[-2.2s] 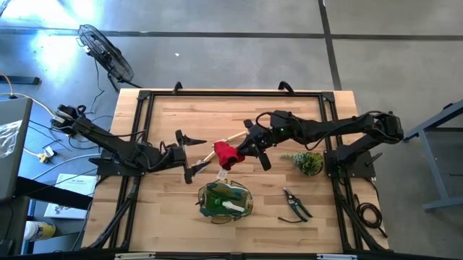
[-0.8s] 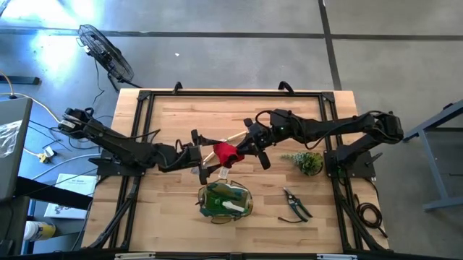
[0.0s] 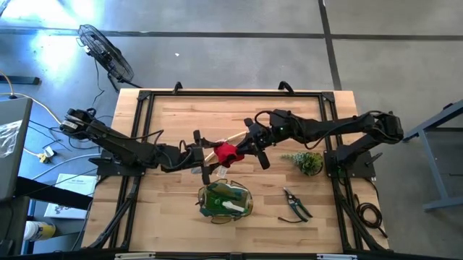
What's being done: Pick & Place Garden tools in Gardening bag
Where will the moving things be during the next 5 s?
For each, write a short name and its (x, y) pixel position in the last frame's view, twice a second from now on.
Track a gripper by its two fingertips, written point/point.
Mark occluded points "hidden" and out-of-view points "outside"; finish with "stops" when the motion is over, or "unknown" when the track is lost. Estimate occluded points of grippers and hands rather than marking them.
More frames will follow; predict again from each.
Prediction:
red gardening glove: (226, 155) (227, 155) (227, 155) (227, 155) (228, 155) (228, 158) (229, 165) (228, 173) (223, 179) (218, 185) (213, 192)
robot's left gripper: (225, 146)/(228, 160) (226, 151)/(227, 154) (226, 152)/(227, 154) (226, 152)/(227, 155) (226, 153)/(227, 155) (226, 156)/(227, 158) (227, 162)/(227, 164) (226, 170)/(226, 173) (223, 180)/(223, 183) (216, 183)/(215, 186) (210, 191)/(209, 193)
robot's right gripper: (233, 151)/(233, 151) (233, 152)/(233, 151) (233, 152)/(232, 149) (233, 152)/(231, 145) (236, 151)/(234, 143) (241, 149)/(239, 140) stops

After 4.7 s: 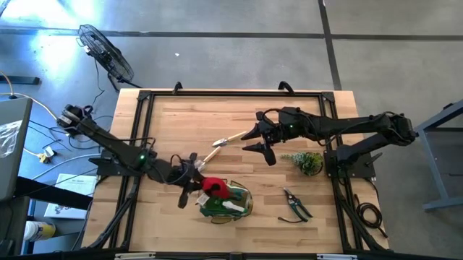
red gardening glove: (216, 188) (211, 194) (211, 198) (211, 200) (207, 196) (211, 197) (216, 197) (216, 200) stops
robot's left gripper: (213, 185)/(213, 187) (209, 193)/(209, 194) (209, 196)/(209, 198) (210, 199)/(209, 200) (204, 194)/(204, 196) (209, 196)/(209, 198) (212, 195)/(212, 196) (210, 196)/(210, 198) (206, 195)/(206, 196) (208, 194)/(208, 196) (213, 196)/(212, 198)

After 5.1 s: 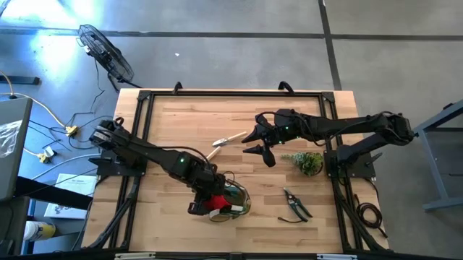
red gardening glove: (216, 203) (218, 205) (219, 204) (223, 195) (223, 194) (223, 194) (224, 195) (226, 197) (225, 204) stops
robot's left gripper: (213, 196)/(212, 198) (214, 197)/(214, 199) (217, 195)/(216, 197) (218, 190)/(218, 191) (215, 192)/(215, 194) (213, 192)/(213, 195) (215, 191)/(215, 195) (221, 195)/(221, 199) (219, 204)/(218, 207) (219, 202)/(218, 205) (220, 195)/(219, 203)

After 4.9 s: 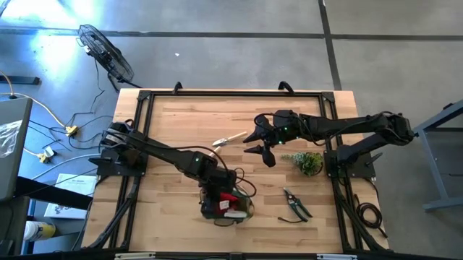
robot's left gripper: (219, 197)/(218, 203) (218, 191)/(217, 203) (220, 190)/(219, 202) (220, 191)/(218, 203) (224, 190)/(223, 202) (223, 181)/(222, 194) (221, 182)/(220, 194) (221, 184)/(221, 196) (216, 166)/(215, 179) (211, 141)/(211, 154) (210, 152)/(213, 165)
robot's right gripper: (244, 151)/(243, 143) (244, 151)/(243, 143) (244, 151)/(243, 143) (244, 151)/(243, 143) (243, 150)/(243, 142) (244, 150)/(243, 142) (244, 150)/(243, 142) (244, 150)/(243, 142) (244, 151)/(243, 143) (254, 152)/(253, 144) (261, 152)/(262, 145)

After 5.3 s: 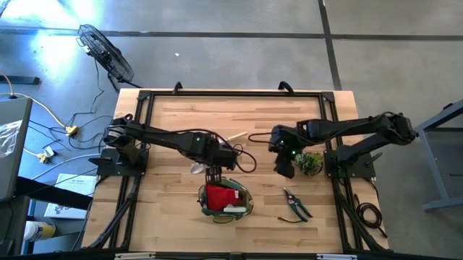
robot's left gripper: (217, 152)/(218, 165) (216, 156)/(217, 168) (200, 169)/(205, 181) (179, 192)/(186, 204) (184, 202)/(191, 215) (190, 205)/(195, 219) (190, 210)/(195, 224) stops
robot's right gripper: (273, 170)/(274, 163) (287, 193)/(289, 186) (289, 196)/(291, 189) (294, 207)/(297, 200) (300, 212)/(303, 205) (297, 216)/(300, 209) (299, 213)/(302, 206) (300, 211)/(304, 204) (301, 213)/(305, 206) (302, 211)/(303, 208) (300, 208)/(300, 207)

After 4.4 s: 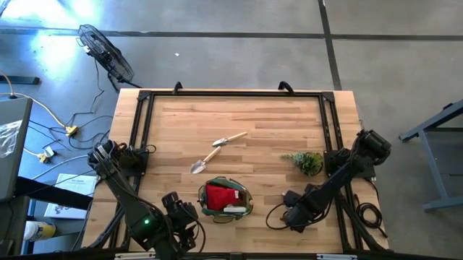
green-handled pruning shears: (295, 207) (292, 209) (288, 211) (285, 218) (282, 244) (264, 228) (253, 230) (230, 216) (218, 210) (208, 203) (208, 197)
robot's left gripper: (191, 210)/(196, 224) (192, 209)/(197, 223) (192, 208)/(198, 222) (192, 208)/(198, 222) (193, 208)/(198, 222) (194, 206)/(199, 221) (194, 206)/(199, 221) (191, 211)/(196, 226) (187, 218)/(190, 233) (186, 217)/(190, 233) (184, 224)/(187, 239)
robot's right gripper: (301, 212)/(304, 208) (300, 209)/(301, 208) (298, 207)/(299, 206) (289, 217)/(289, 215) (278, 242)/(277, 240) (262, 229)/(260, 228) (246, 228)/(244, 226) (225, 217)/(224, 216) (216, 205)/(215, 203) (204, 202)/(203, 200) (210, 205)/(209, 204)

